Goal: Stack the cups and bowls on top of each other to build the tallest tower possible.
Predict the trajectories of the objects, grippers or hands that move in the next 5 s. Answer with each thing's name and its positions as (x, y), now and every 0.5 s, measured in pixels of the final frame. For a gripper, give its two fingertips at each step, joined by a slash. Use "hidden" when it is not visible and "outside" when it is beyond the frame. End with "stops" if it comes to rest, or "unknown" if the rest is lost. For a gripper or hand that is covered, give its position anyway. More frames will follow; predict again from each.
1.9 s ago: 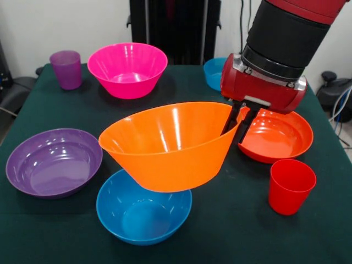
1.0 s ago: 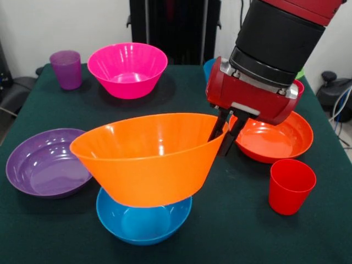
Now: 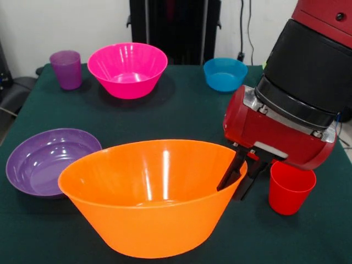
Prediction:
large orange bowl: (152, 197) (149, 199) (128, 199) (109, 192) (111, 190) (143, 196) (178, 201) (182, 201) (160, 209) (136, 211) (141, 198)
gripper: (233, 196)/(233, 196) (234, 200)/(234, 200) (212, 197)/(212, 197) (185, 188)/(185, 188) (183, 182)/(183, 182) (202, 182)/(202, 182) (237, 190)/(237, 190) (251, 185)/(251, 185) (236, 199)/(236, 199) (213, 201)/(213, 201) (212, 191)/(212, 191)

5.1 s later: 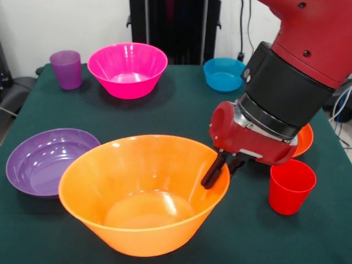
large orange bowl: (144, 195) (159, 191) (144, 196) (136, 196) (127, 181) (120, 164) (121, 161) (132, 165) (137, 168) (139, 174) (140, 183)
gripper: (217, 187)/(217, 187) (222, 184)/(222, 184) (206, 192)/(206, 192) (201, 190)/(201, 190) (193, 175)/(193, 175) (187, 157)/(187, 157) (185, 156)/(185, 156) (195, 160)/(195, 160) (196, 161)/(196, 161) (198, 167)/(198, 167) (197, 176)/(197, 176)

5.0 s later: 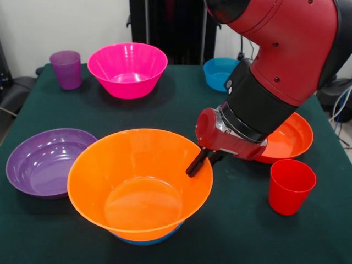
gripper: (197, 176)/(197, 176) (196, 178)/(196, 178) (196, 178)/(196, 178) (196, 178)/(196, 178) (199, 179)/(193, 177) (206, 180)/(186, 175) (205, 176)/(185, 171) (205, 170)/(186, 164) (210, 153)/(189, 147) (221, 143)/(199, 136) (233, 146)/(210, 140)

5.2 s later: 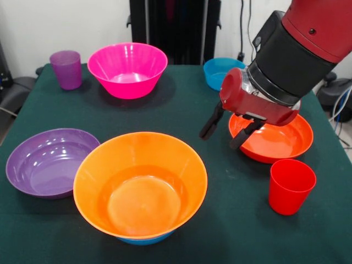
gripper: (233, 147)/(211, 140) (231, 144)/(208, 138) (232, 143)/(208, 137) (239, 152)/(212, 144) (235, 136)/(205, 128) (214, 135)/(179, 128) (183, 147)/(145, 142) (151, 155)/(113, 152) (134, 167)/(95, 170) (123, 150)/(83, 158) (107, 131)/(63, 141)

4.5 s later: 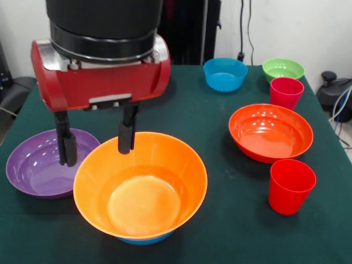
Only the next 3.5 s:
gripper: (122, 148)/(82, 157) (108, 129)/(63, 138) (145, 86)/(105, 89) (213, 31)/(182, 26) (195, 17)/(165, 8) (152, 32)/(121, 22) (150, 45)/(119, 37) (144, 79)/(113, 71)

